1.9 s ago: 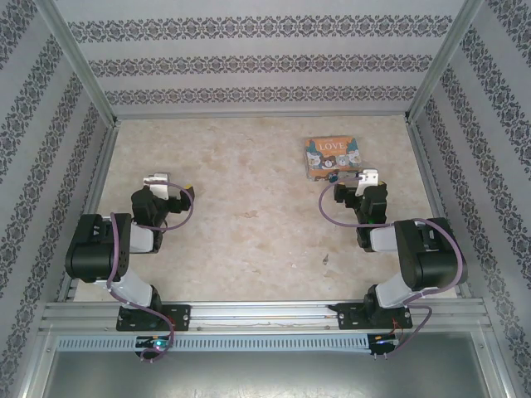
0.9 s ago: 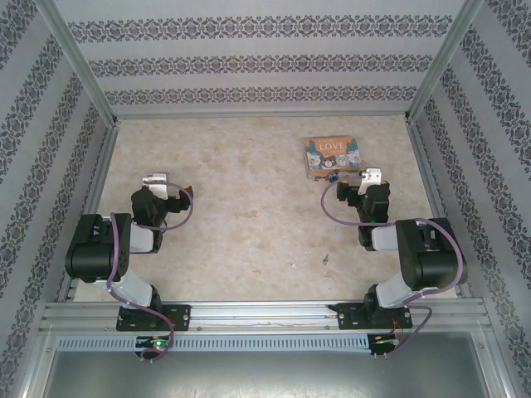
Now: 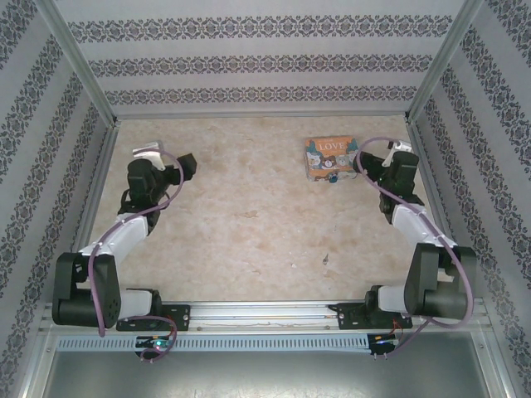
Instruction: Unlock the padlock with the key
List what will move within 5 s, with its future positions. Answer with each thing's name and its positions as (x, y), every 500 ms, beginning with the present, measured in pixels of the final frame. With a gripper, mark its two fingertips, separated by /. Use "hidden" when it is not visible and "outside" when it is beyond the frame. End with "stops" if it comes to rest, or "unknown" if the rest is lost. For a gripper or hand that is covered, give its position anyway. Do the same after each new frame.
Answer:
orange LOVE tin box: (333, 158) (333, 158) (330, 159) (328, 160) (304, 170) (280, 181) (266, 187) stops
small blue padlock: (333, 177) (333, 177) (330, 178) (328, 179) (303, 190) (277, 201) (261, 207) stops
robot's left gripper: (164, 160)/(189, 155) (238, 159)/(259, 155) (282, 154)/(301, 150) (291, 157)/(310, 152) (283, 172)/(302, 166) (254, 182)/(272, 174) (238, 184)/(257, 175) (217, 177)/(236, 168) (196, 181)/(218, 176) (191, 180)/(214, 173) (190, 180)/(214, 173)
robot's right gripper: (362, 154)/(388, 164) (352, 146)/(371, 159) (343, 141)/(361, 155) (335, 144)/(351, 156) (316, 157)/(333, 168) (284, 177)/(304, 185) (269, 191)/(289, 197) (288, 189)/(313, 196) (320, 234)/(342, 241) (318, 259)/(332, 262) (320, 262)/(327, 264)

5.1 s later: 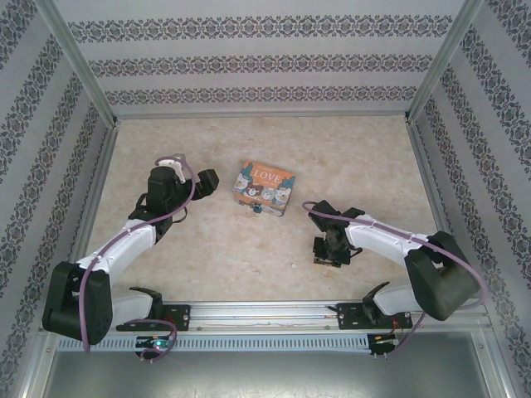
robot's left gripper: (190, 180)/(214, 174) (190, 180)/(213, 174) (188, 181)/(211, 174) (200, 183)/(218, 171) (228, 175)/(236, 156) (238, 166)/(233, 143) (240, 162)/(235, 144) (238, 159)/(236, 149) (239, 160)/(237, 154) (237, 157)/(237, 157) (235, 154)/(235, 154)
robot's right gripper: (321, 263)/(327, 264) (324, 264)/(326, 264) (325, 255)/(325, 255) (311, 210)/(311, 210) (282, 178)/(282, 178) (253, 171)/(253, 171) (236, 165)/(236, 165) (237, 168)/(237, 168) (238, 167)/(238, 167) (240, 169)/(240, 169) (251, 165)/(260, 161)

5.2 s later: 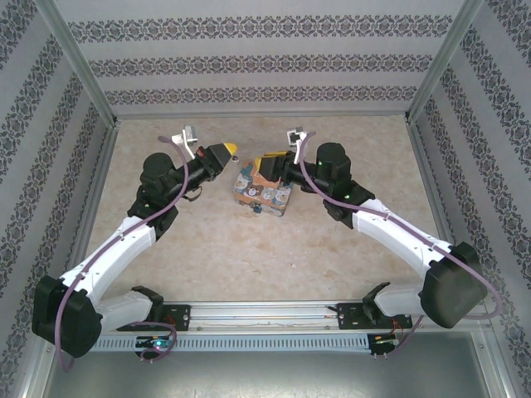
robot's left gripper: (235, 147)/(235, 147) (238, 150)/(238, 150) (238, 149)/(238, 149) (237, 151)/(237, 151) (237, 151)/(237, 151) (235, 152)/(235, 152) (207, 154)/(217, 154) (205, 193)/(222, 195) (213, 207)/(228, 207) (230, 215)/(239, 215) (240, 210)/(250, 211)
robot's right gripper: (256, 160)/(264, 158) (242, 167)/(248, 166) (238, 166)/(242, 165) (237, 164)/(241, 162) (234, 164)/(236, 163) (235, 164)/(235, 164) (250, 172)/(250, 172) (268, 188)/(268, 188) stops

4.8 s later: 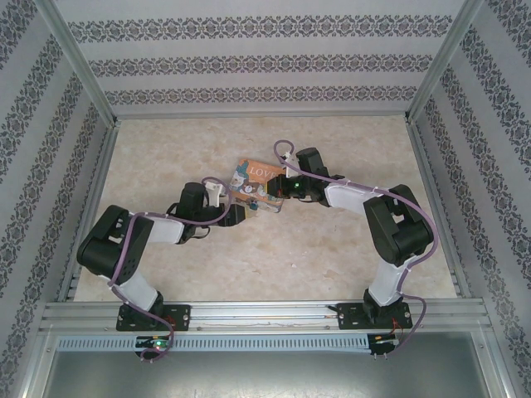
small blue padlock: (254, 206) (254, 206) hidden hidden hidden hidden hidden hidden (265, 201) stops
robot's left gripper: (237, 212)/(247, 212) (244, 204)/(253, 205) (248, 204)/(256, 205) (252, 205)/(260, 207) (253, 204)/(262, 205) (256, 201)/(263, 201) (257, 201)/(261, 201) (259, 201)/(262, 200) stops
robot's right gripper: (266, 190)/(266, 190) (266, 190)/(266, 190) (266, 190)/(266, 190) (266, 190)/(266, 190) (266, 190)/(266, 190) (267, 189)/(267, 189) (267, 189)/(267, 189) (274, 189)/(274, 189) (279, 220)/(279, 220) (276, 219)/(276, 219) (274, 216)/(274, 216)

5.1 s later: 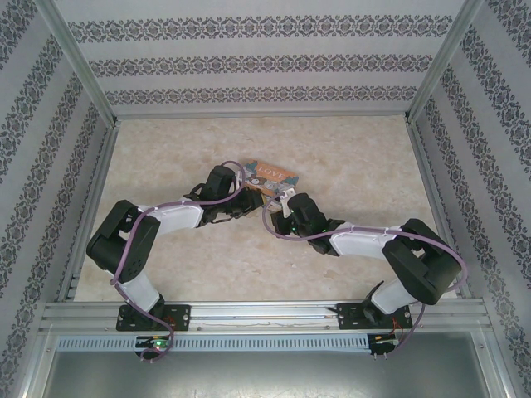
orange LOVE tin box: (269, 186) (269, 186) (268, 185) (267, 184) (264, 181) (262, 178) (261, 177) stops
small blue padlock: (264, 200) (263, 198) (262, 196) (261, 193) (259, 188) (257, 185) (256, 189) (256, 198) (253, 202) stops
robot's left gripper: (261, 204)/(264, 202) (261, 204)/(264, 202) (261, 203)/(264, 202) (260, 201)/(263, 199) (257, 197)/(260, 196) (257, 193)/(259, 191) (256, 193)/(259, 191) (255, 204)/(261, 199) (236, 193)/(243, 187) (226, 202)/(233, 196) (233, 207)/(238, 200)
robot's right gripper: (273, 215)/(273, 215) (271, 212)/(271, 212) (271, 209)/(271, 209) (269, 206)/(269, 206) (265, 202)/(265, 202) (262, 195)/(262, 195) (262, 197)/(262, 197) (262, 208)/(262, 208) (258, 210)/(258, 210) (255, 209)/(255, 209) (253, 208)/(253, 208)

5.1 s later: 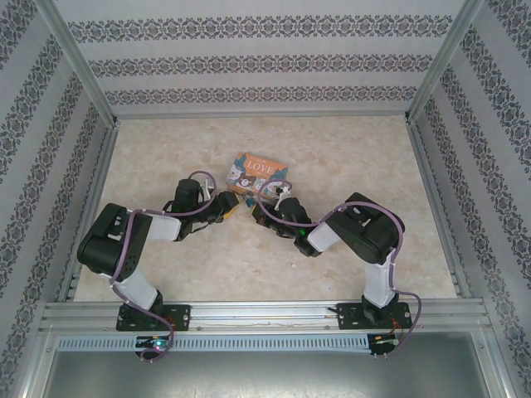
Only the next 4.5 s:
orange LOVE tin box: (257, 177) (257, 177) (257, 177) (256, 177) (256, 177) (252, 182) (247, 187) stops
robot's left gripper: (235, 208)/(240, 201) (241, 204)/(246, 198) (247, 204)/(251, 199) (250, 201)/(251, 200) (248, 197)/(249, 196) (239, 203)/(240, 202) (235, 202)/(235, 201) (237, 204)/(238, 203) stops
robot's right gripper: (253, 208)/(253, 208) (253, 208)/(253, 208) (253, 208)/(253, 208) (253, 207)/(253, 207) (259, 205)/(263, 208) (263, 208)/(273, 202) (254, 214)/(262, 200) (243, 216)/(247, 205) (246, 216)/(248, 208) (245, 210)/(246, 207)

